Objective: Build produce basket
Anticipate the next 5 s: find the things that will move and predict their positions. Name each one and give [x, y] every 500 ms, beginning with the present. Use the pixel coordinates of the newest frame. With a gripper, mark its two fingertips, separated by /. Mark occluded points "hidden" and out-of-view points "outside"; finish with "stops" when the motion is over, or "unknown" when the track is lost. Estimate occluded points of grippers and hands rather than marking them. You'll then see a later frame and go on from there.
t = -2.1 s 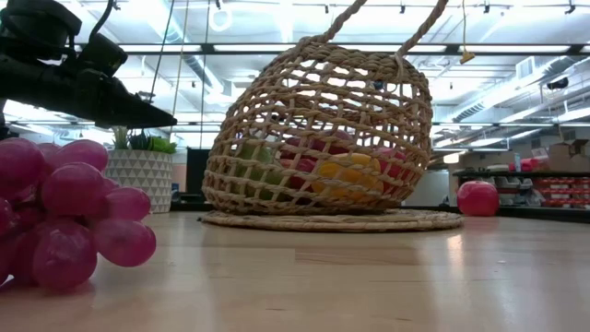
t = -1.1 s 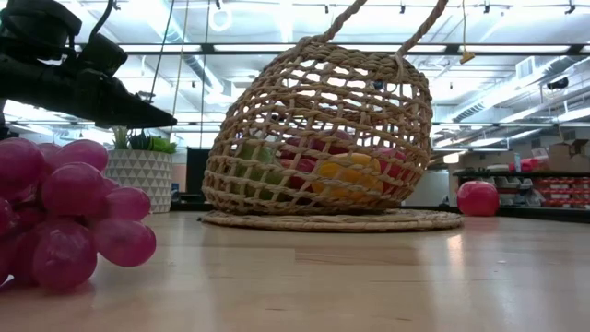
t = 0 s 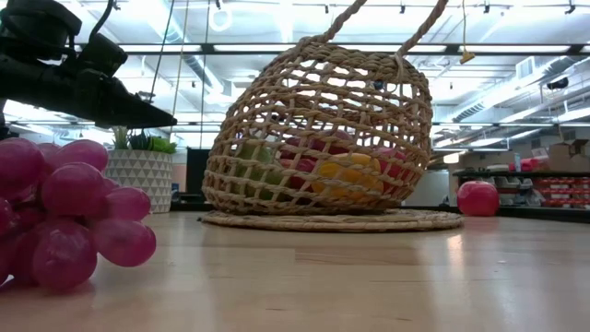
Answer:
robot's right gripper: outside outside outside outside outside outside outside outside outside [349, 40]/[339, 26] [348, 99]/[333, 90]

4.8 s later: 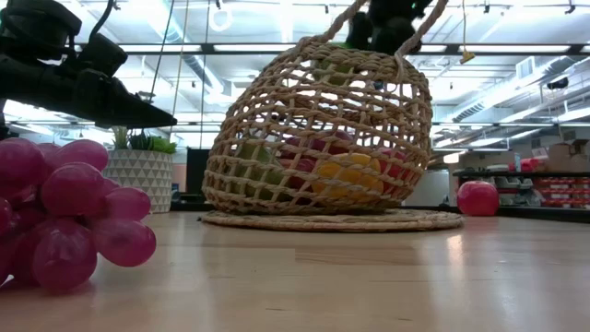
green fruit: [334, 65] [332, 125] [325, 141] stops
robot's right gripper: [350, 70]/[337, 61] [349, 128]/[330, 121] [349, 136]/[332, 131] [346, 113]/[333, 105] [359, 30]/[364, 28] [415, 102]/[436, 101] [438, 152]/[462, 150] [449, 179]/[467, 173] [451, 173]/[472, 170] [450, 186]/[475, 183] [441, 176]/[464, 174]

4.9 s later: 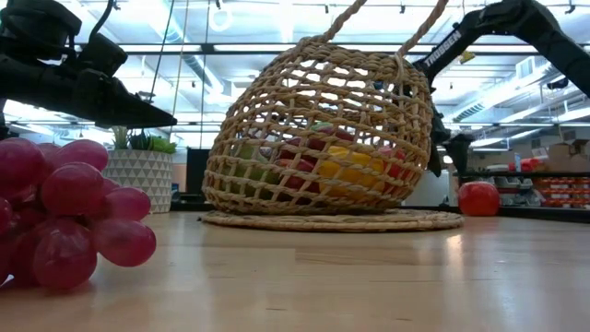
red apple: [478, 198] [480, 198] [480, 198] [480, 198] [478, 198] [474, 199] [471, 198] [460, 183] [430, 124] [396, 52] [365, 15]
robot's right gripper: [438, 177]/[463, 177] [452, 179]/[478, 172] [461, 185]/[480, 173] [480, 185]/[481, 173] [500, 190]/[485, 183] [491, 203]/[475, 196] [485, 207]/[469, 201] [481, 187]/[474, 183] [430, 142]/[441, 139] [383, 29]/[395, 46] outside/[364, 8]

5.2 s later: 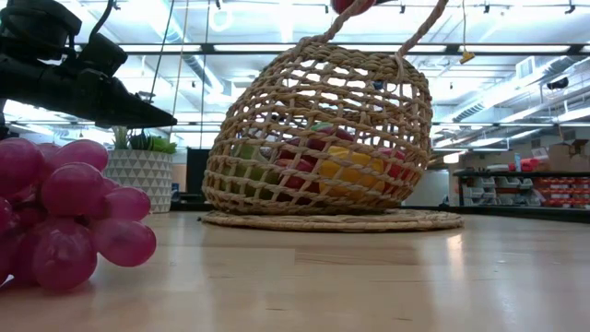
red apple: [352, 0] [340, 1] [328, 2] [321, 2] [328, 0] hidden hidden hidden [330, 42] [307, 94] [273, 130]
robot's right gripper: outside/[355, 9] [332, 26]/[333, 4] [331, 34]/outside [331, 21]/outside outside outside outside outside [330, 50]/[330, 56] [326, 111]/[312, 92] [323, 120]/[309, 100]

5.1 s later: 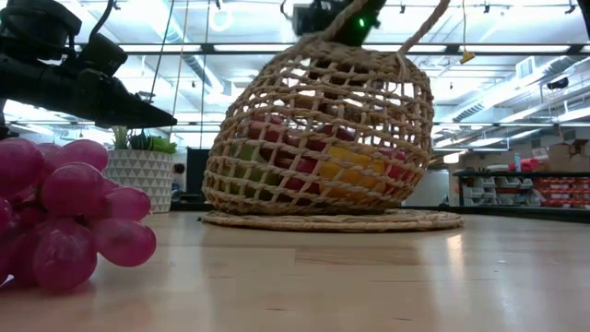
red apple: [268, 135] [262, 152] stops
robot's left gripper: [176, 120]/[171, 118] [176, 120]/[172, 117] [176, 120]/[172, 118] [176, 120]/[172, 117] [176, 120]/[172, 117] [176, 120]/[172, 117] [176, 120]/[172, 117] [176, 120]/[171, 118] [177, 113]/[169, 127] [174, 129]/[167, 101] [159, 121]/[145, 68]
robot's right gripper: [321, 111]/[310, 90] [335, 19]/outside outside outside outside/[453, 14] outside/[464, 35] [489, 13]/[462, 48] [484, 21]/[461, 54] stops

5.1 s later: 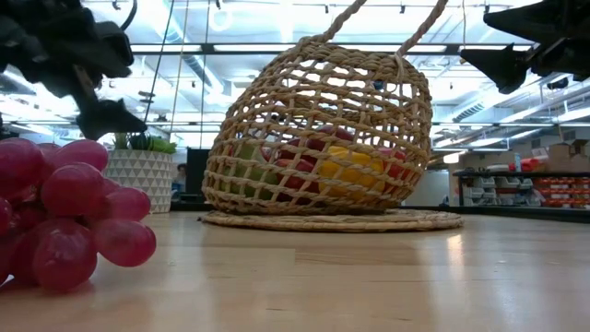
bunch of purple grapes: [63, 214] [63, 214] [63, 214] [63, 214] [53, 215] [55, 215] [54, 214] [44, 204] [37, 168] [62, 142] [87, 116]
robot's left gripper: [148, 128]/[133, 76] [109, 170]/[82, 120] [118, 126]/[46, 49] [69, 112]/outside [54, 188]/outside [65, 212]/outside [69, 221]/outside [46, 247]/outside [29, 205]/outside [124, 126]/[89, 139] [137, 121]/[117, 131]

